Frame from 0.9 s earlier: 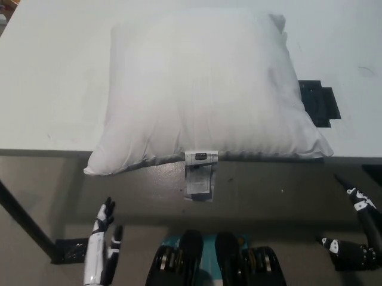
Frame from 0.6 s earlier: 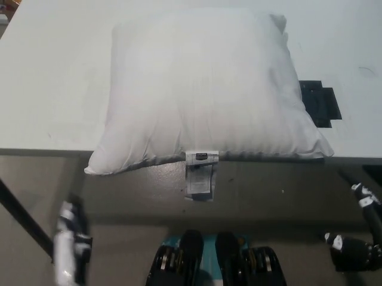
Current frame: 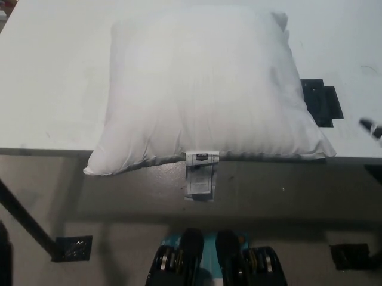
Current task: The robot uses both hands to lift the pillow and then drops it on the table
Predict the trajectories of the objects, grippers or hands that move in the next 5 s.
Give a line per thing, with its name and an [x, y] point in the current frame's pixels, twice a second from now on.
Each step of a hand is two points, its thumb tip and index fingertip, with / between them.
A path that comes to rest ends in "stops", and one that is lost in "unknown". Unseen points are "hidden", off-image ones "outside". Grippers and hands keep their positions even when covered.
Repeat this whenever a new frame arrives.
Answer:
white pillow: [202, 87] [202, 87] [202, 87] [201, 85] [199, 83] [197, 82] [198, 84] [199, 78] [196, 46] [200, 13] [208, 7]
left hand: outside outside [22, 3]/[17, 0] [64, 29]/[60, 32] [96, 51]/[93, 58] [106, 63]/[103, 74] [116, 70]/[115, 84] [120, 65]/[121, 77] [100, 34]/[104, 44] [68, 10]/[74, 13] [82, 0]/[85, 0]
right hand: [360, 121]/[381, 69] [341, 44]/[381, 0] [308, 45]/[352, 0] [293, 66]/[326, 16] [283, 77]/[305, 30] [277, 79]/[289, 41] [274, 96]/[278, 60] [274, 98]/[275, 64] [281, 62]/[287, 36] [308, 24]/[316, 10] [313, 23]/[322, 0]

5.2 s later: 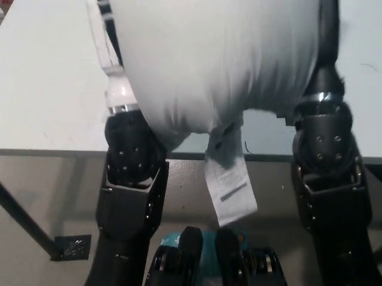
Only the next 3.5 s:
white pillow: [213, 12] [202, 57] [192, 93] [193, 105] [197, 105] stops
left hand: [100, 0]/[101, 0] [122, 48]/[121, 59] [107, 87]/[108, 97] [79, 139]/[55, 116] [0, 185]/[2, 154] [7, 229]/[21, 199] [24, 227]/[36, 199] [38, 216]/[47, 191]
right hand: [309, 33]/[318, 0] [275, 80]/[283, 49] [271, 108]/[276, 64] [287, 129]/[323, 98] [309, 146]/[342, 94] [315, 233]/[338, 165] [309, 260]/[328, 194] [306, 247]/[329, 182]

